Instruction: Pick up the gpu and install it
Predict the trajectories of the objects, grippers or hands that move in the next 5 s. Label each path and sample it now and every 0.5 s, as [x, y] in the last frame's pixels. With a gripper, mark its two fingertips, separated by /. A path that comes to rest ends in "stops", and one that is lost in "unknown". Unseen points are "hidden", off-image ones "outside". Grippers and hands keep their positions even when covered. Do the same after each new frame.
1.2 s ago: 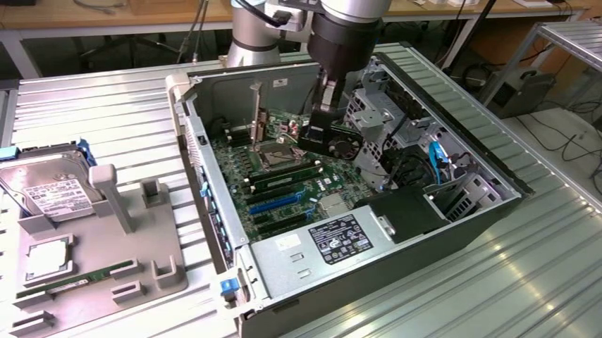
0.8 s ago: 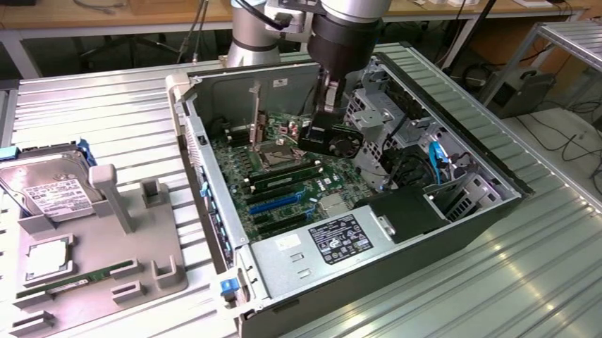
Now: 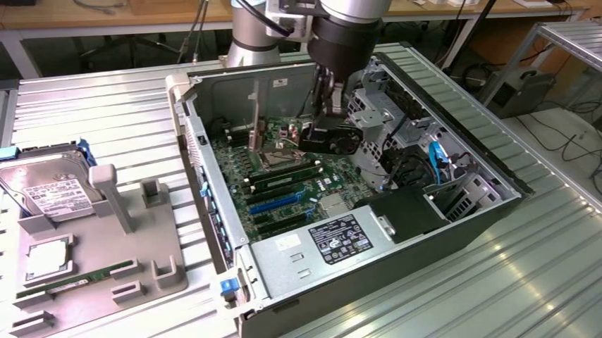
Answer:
green graphics card with black fan: [308, 136] [305, 139] [302, 142] [299, 146] [295, 151] [291, 156] [287, 161] [284, 165] [281, 169] [279, 173] [278, 177]
black robot gripper: [320, 139]/[318, 131] [318, 141]/[316, 133] [317, 143]/[313, 135] [315, 146]/[311, 138] [311, 151]/[306, 143] [306, 156]/[302, 148] [302, 161]/[298, 153] [300, 166]/[297, 159] [297, 170]/[294, 163] [295, 174]/[291, 167] [294, 179]/[290, 171]

